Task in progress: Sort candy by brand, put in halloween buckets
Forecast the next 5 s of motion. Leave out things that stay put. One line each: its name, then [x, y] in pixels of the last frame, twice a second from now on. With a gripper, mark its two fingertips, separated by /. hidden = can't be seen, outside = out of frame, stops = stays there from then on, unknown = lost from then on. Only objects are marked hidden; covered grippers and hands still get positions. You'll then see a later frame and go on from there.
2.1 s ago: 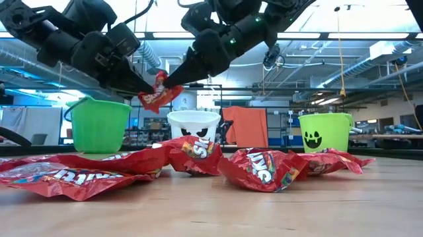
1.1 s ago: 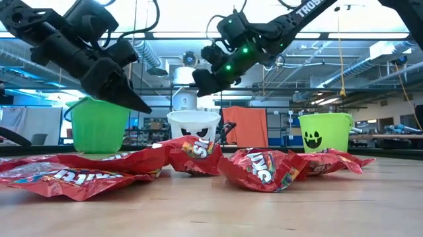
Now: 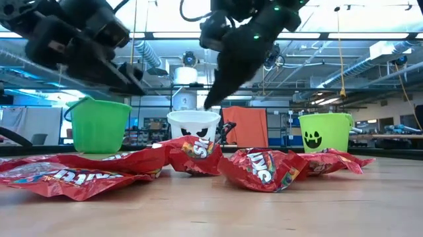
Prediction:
red Skittles packet: [252, 159] [252, 159] [252, 159] [252, 159] [252, 159] [238, 141] [190, 86] hidden hidden hidden hidden
robot's left gripper: [143, 94]/[127, 87] [163, 78]/[157, 73] [163, 79]/[156, 74] [163, 79]/[156, 75] [162, 80]/[155, 76] [162, 80]/[155, 76] [163, 82]/[157, 79] [162, 84]/[158, 81] [160, 98]/[158, 98] [157, 104]/[157, 104] [155, 107]/[154, 108]
robot's right gripper: [207, 104]/[207, 107] [260, 141]/[245, 144] [254, 145]/[249, 145] [254, 144]/[246, 145] [254, 153]/[249, 152] [234, 134]/[234, 134] [193, 76]/[193, 76] [202, 87]/[204, 88] [188, 118]/[192, 116] [177, 144]/[186, 140] [186, 151]/[188, 150]

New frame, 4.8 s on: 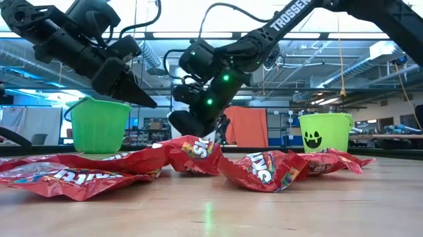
red Skittles packet: [342, 159] [342, 159] [342, 159] [342, 159] [342, 159] [336, 157] [276, 126] [200, 83] [201, 83] [193, 99] hidden
robot's left gripper: [156, 106]/[155, 106] [155, 107]/[154, 108] [155, 107]/[155, 107] [155, 108]/[154, 108] [158, 103]/[155, 101] [159, 101]/[157, 99] [160, 100]/[157, 98] [161, 98]/[158, 96] [163, 96]/[160, 94] [162, 96]/[160, 94] [160, 100]/[157, 99]
robot's right gripper: [182, 148]/[189, 144] [176, 126]/[176, 126] [189, 84]/[191, 84] [212, 99]/[219, 98] [298, 124]/[293, 127] [330, 159]/[323, 157] [256, 133]/[256, 133] [193, 65]/[193, 65] [202, 68]/[202, 69] [194, 83]/[196, 85] [199, 85]/[201, 94]

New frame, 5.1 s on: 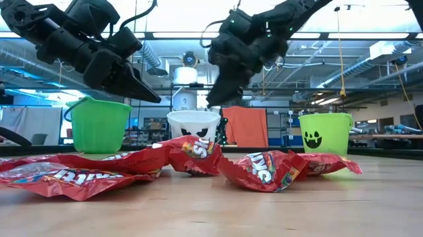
red Skittles packet: [323, 165] [323, 165] [322, 165] [289, 154] [214, 113] hidden hidden hidden hidden hidden hidden
red Skittles packet: [191, 155] [191, 155] [191, 155] [191, 155] [191, 155] [191, 155] [191, 155] [191, 155] [191, 155] [190, 156] [174, 94]
robot's left gripper: [160, 101]/[156, 101] [160, 100]/[157, 100] [160, 100]/[157, 100] [160, 100]/[157, 99] [160, 100]/[157, 100] [161, 98]/[159, 97] [161, 98]/[158, 98] [161, 98]/[159, 97] stops
robot's right gripper: [206, 97]/[207, 105] [276, 123]/[261, 127] [318, 160]/[289, 157] [295, 169]/[286, 168] [198, 109]/[198, 109] [191, 81]/[192, 81] [191, 73]/[196, 85] [198, 91]/[196, 106] [205, 108]/[195, 120] [198, 146]/[194, 150] [177, 91]/[177, 91]

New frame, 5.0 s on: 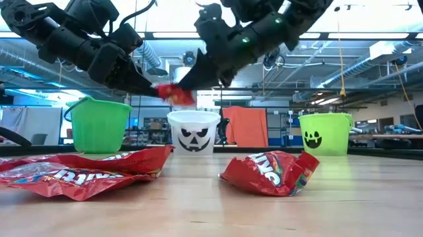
red Skittles packet: [174, 94] [190, 85] hidden hidden hidden hidden hidden hidden hidden hidden hidden
red Skittles packet: [270, 173] [270, 173] [270, 173] [270, 173] [270, 173] [270, 173] [254, 174] [191, 115] [177, 90] [186, 91] [190, 91]
robot's right gripper: [177, 91]/[177, 91] [195, 84]/[195, 85] [200, 78]/[203, 82] [192, 75]/[194, 88] [227, 99]/[221, 116] [295, 125]/[256, 130] [292, 174]/[254, 170] [210, 124]/[209, 125] [175, 85]/[175, 85] [192, 88]/[193, 89] [195, 88]/[201, 93]

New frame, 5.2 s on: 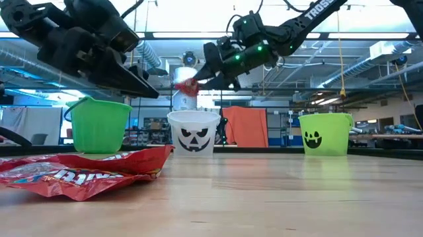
red Skittles packet: hidden hidden hidden [156, 143] [179, 112] [189, 99] [192, 91] [200, 84] hidden hidden hidden
robot's left gripper: [157, 96]/[146, 90] [146, 109]/[123, 108] [144, 162]/[118, 164] [168, 126]/[167, 126] [189, 99]/[189, 99] [195, 93]/[194, 93] [176, 85]/[177, 83] [174, 89]/[171, 87] [170, 88]/[163, 85] [141, 111]/[119, 104] [122, 127]/[93, 118]
robot's right gripper: [194, 79]/[203, 87] [195, 78]/[205, 85] [197, 85]/[205, 91] [206, 99]/[209, 105] [196, 88]/[196, 97] [199, 98]/[200, 99] [200, 92]/[201, 92] [208, 83]/[210, 84] [201, 76]/[208, 82] [200, 89]/[205, 99] [212, 98]/[217, 106]

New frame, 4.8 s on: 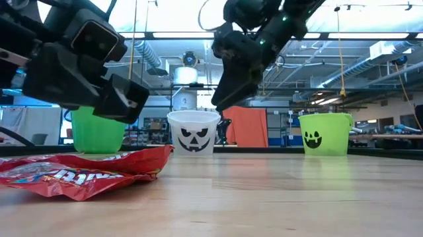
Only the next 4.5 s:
red Skittles packet: [124, 164] [131, 164] [148, 159] [176, 126] [189, 100] [193, 102] [196, 110] [194, 105] hidden hidden
robot's left gripper: [126, 112]/[97, 102] [129, 140]/[99, 129] [159, 168]/[150, 165] [189, 117]/[189, 117] [197, 91]/[197, 90] [196, 90]/[195, 85] [163, 100]/[159, 88] [158, 100]/[153, 88] [161, 98]/[156, 86] [149, 124]/[117, 109]
robot's right gripper: [213, 103]/[218, 110] [215, 93]/[218, 102] [226, 94]/[226, 102] [222, 86]/[218, 100] [218, 88]/[216, 96] [216, 98]/[216, 98] [214, 115]/[214, 115] [206, 93]/[206, 93] [203, 82]/[206, 84] [195, 73]/[199, 83]

